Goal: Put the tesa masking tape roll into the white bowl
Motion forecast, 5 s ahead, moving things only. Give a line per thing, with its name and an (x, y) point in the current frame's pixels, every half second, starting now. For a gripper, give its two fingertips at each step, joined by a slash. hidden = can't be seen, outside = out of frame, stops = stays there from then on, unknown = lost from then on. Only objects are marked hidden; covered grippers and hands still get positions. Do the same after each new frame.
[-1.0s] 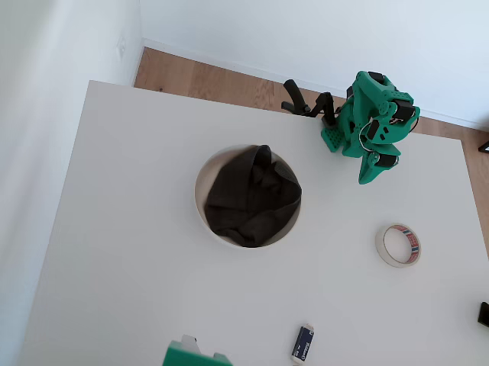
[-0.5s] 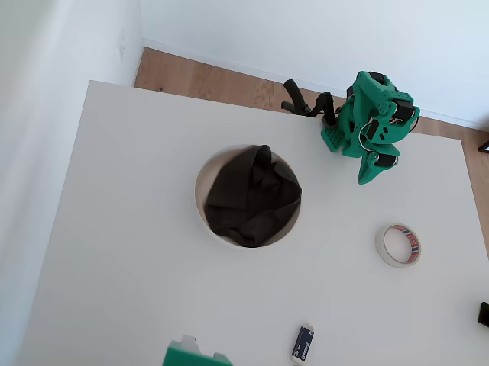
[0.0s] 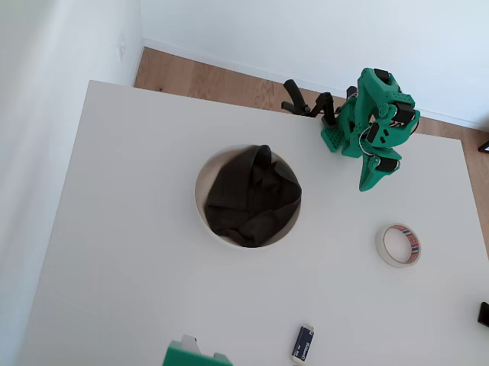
masking tape roll: (398, 246) (398, 246) (398, 246) (398, 246) (398, 246) (403, 240) (413, 235) (403, 205) (310, 180) (232, 194) (225, 203)
gripper: (360, 192)/(360, 192) (385, 221)/(386, 224) (394, 226)/(400, 238) (390, 223)/(396, 236) (393, 220)/(399, 232) (397, 217)/(398, 219) (401, 216)/(402, 219) (407, 190)/(408, 191) (290, 171)/(289, 171) (247, 185)/(244, 186) (248, 186)/(248, 186)

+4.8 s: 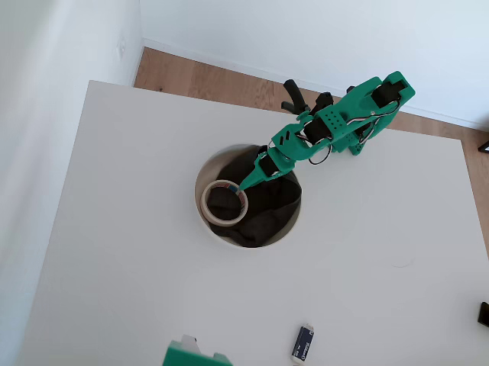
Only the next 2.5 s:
gripper: (247, 187)/(238, 189) (259, 188)/(259, 188) (385, 198)/(385, 198) (367, 180)/(367, 180) (360, 184)/(360, 184) (357, 184)/(357, 184)

